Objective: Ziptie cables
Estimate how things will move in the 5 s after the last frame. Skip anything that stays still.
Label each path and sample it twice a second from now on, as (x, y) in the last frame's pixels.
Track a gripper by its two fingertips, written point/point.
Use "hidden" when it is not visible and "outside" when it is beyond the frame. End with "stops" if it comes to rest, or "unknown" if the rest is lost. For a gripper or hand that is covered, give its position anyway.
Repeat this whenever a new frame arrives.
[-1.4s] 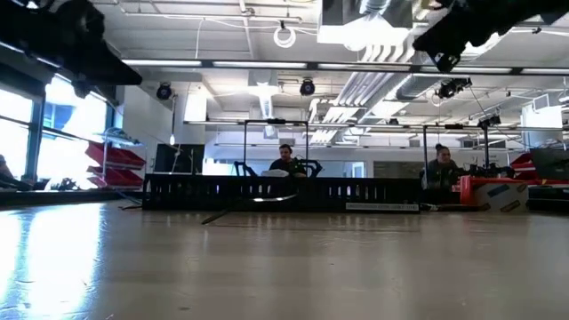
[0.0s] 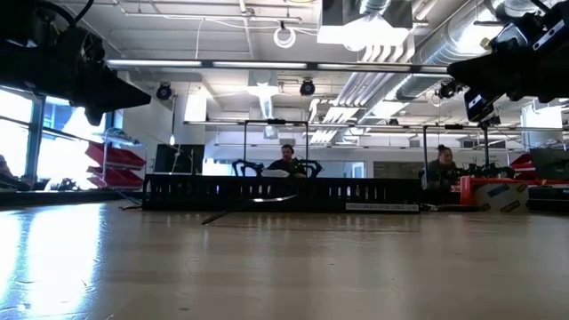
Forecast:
robot's left gripper: (149, 98)/(149, 98) (148, 95)/(148, 95) (153, 79)/(153, 79) (153, 81)/(153, 81) (153, 81)/(153, 81) (153, 82)/(153, 82) (153, 82)/(153, 82) (135, 68)/(135, 68) (127, 62)/(127, 62) stops
robot's right gripper: (448, 71)/(448, 71) (449, 68)/(449, 68) (449, 69)/(449, 69) (447, 73)/(447, 73) (440, 81)/(440, 81) (483, 54)/(483, 54) (488, 52)/(488, 52) stops

